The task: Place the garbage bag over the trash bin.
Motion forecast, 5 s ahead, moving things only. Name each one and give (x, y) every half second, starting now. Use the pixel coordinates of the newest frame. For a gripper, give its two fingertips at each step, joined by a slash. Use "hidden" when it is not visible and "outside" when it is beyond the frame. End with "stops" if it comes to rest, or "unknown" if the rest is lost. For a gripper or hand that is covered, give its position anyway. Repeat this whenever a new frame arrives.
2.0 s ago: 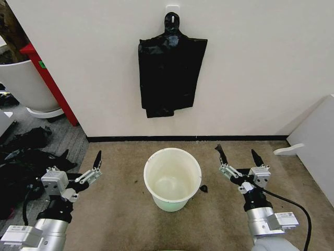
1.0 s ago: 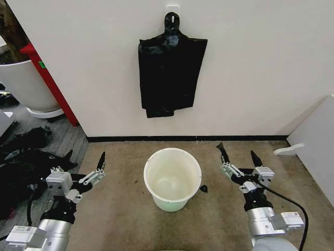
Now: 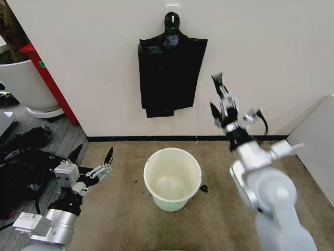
robot's right gripper: (211, 101)/(216, 83) (186, 59)/(192, 34) (174, 49)/(175, 26) (175, 44)/(175, 21) (171, 39)/(170, 27) (171, 36)/(171, 36) (170, 42)/(170, 42) (170, 57)/(170, 57) (169, 75)/(169, 75) (169, 91)/(169, 90) (170, 109)/(170, 109)

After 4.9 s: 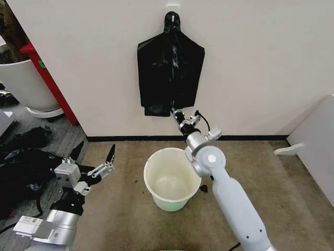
black garbage bag: (170, 76) (170, 79) (171, 82) (172, 83) (170, 83) (170, 83) (168, 83) (166, 83) (167, 83) (169, 83) (170, 84)
robot's left gripper: (83, 143)/(113, 146) (83, 142)/(113, 145) (85, 141)/(114, 144) (85, 139)/(114, 143) (91, 129)/(119, 134) (101, 104)/(126, 111) (124, 79)/(148, 84) (145, 72)/(168, 75) (138, 68)/(162, 71) (127, 73)/(150, 76) (150, 68)/(174, 71)
robot's right gripper: (170, 106)/(170, 106) (169, 120)/(169, 120) (171, 126)/(171, 126) (171, 132)/(171, 132) (171, 132)/(171, 132) (168, 133)/(168, 133) (162, 134)/(162, 134) (164, 132)/(164, 132) (164, 132)/(164, 132) (166, 132)/(166, 132) (167, 134)/(167, 134)

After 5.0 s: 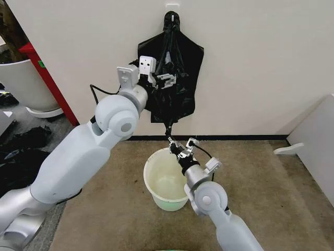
robot's left gripper: (150, 68)/(174, 71) (141, 73)/(164, 76) (134, 70)/(157, 73) (130, 70)/(153, 73) (148, 68)/(172, 73) (145, 66)/(170, 70) (145, 66)/(168, 69) (152, 62)/(162, 64) (157, 64)/(157, 64) (161, 77)/(163, 77) (160, 76)/(174, 79)
robot's right gripper: (167, 134)/(167, 134) (166, 135)/(166, 135) (167, 135)/(167, 135) (169, 136)/(169, 136) (171, 137)/(171, 137) (171, 138)/(171, 138) (169, 139)/(169, 139) (169, 141)/(169, 141) (171, 141)/(171, 141) (173, 140)/(173, 140) (170, 143)/(170, 143)

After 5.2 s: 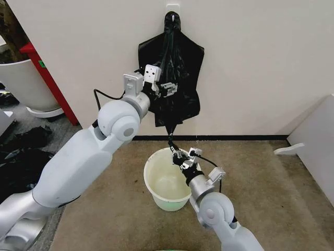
black garbage bag: (173, 87) (174, 87) (171, 85) (169, 82) stops
robot's left gripper: (156, 75)/(176, 80) (160, 75)/(168, 77) (159, 74)/(159, 74) (154, 67)/(154, 67) (151, 66)/(151, 66) (150, 66)/(151, 66) (154, 67)/(154, 67) (154, 68)/(154, 68) (153, 66)/(153, 66) (155, 66)/(155, 66) (154, 63)/(154, 63)
robot's right gripper: (170, 143)/(170, 142) (169, 144)/(169, 144) (169, 146)/(169, 146) (175, 145)/(175, 145) (180, 148)/(176, 148) (201, 127)/(184, 129) (203, 90)/(182, 89) (185, 79)/(166, 74) (183, 80)/(167, 76) (184, 80)/(170, 77) (184, 82)/(172, 80)

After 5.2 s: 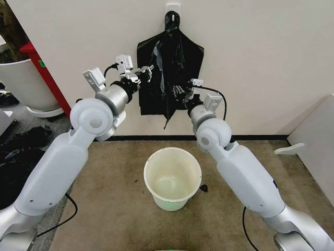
black garbage bag: (166, 80) (168, 84) (170, 88) (174, 97) (179, 112) (177, 131) (166, 142) (166, 155) (169, 169) (168, 183) (170, 186)
robot's left gripper: (154, 63)/(154, 63) (152, 64)/(152, 64) (149, 73)/(149, 73) (147, 82)/(147, 82) (154, 98)/(154, 98) (145, 116)/(145, 116) (137, 130)/(137, 130) (139, 143)/(139, 143) (138, 154)/(138, 154) (132, 168)/(132, 168) (133, 179)/(133, 179)
robot's right gripper: (184, 81)/(174, 80) (182, 80)/(182, 80) (189, 86)/(189, 86) (196, 92)/(196, 92) (204, 103)/(204, 103) (198, 126)/(198, 126) (181, 139)/(181, 139) (183, 151)/(183, 151) (196, 171)/(196, 171) (198, 186)/(198, 186) (198, 194)/(198, 194)

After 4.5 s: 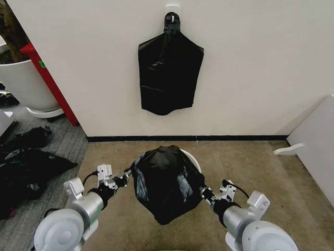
black garbage bag: (168, 183) (170, 186) (172, 190) (173, 193) (173, 192) stops
robot's left gripper: (132, 168)/(132, 168) (133, 179)/(133, 179) (136, 179)/(136, 179) (137, 176)/(137, 176) (139, 175)/(139, 175) (141, 177)/(141, 177) (141, 178)/(141, 178) (140, 177)/(143, 177) (128, 174)/(140, 174) (127, 177)/(143, 177) (126, 174)/(141, 175)
robot's right gripper: (198, 186)/(198, 186) (198, 194)/(198, 194) (203, 195)/(203, 195) (204, 188)/(204, 188) (204, 184)/(204, 184) (203, 183)/(203, 183) (202, 181)/(202, 181) (206, 185)/(200, 180) (213, 191)/(200, 179) stops

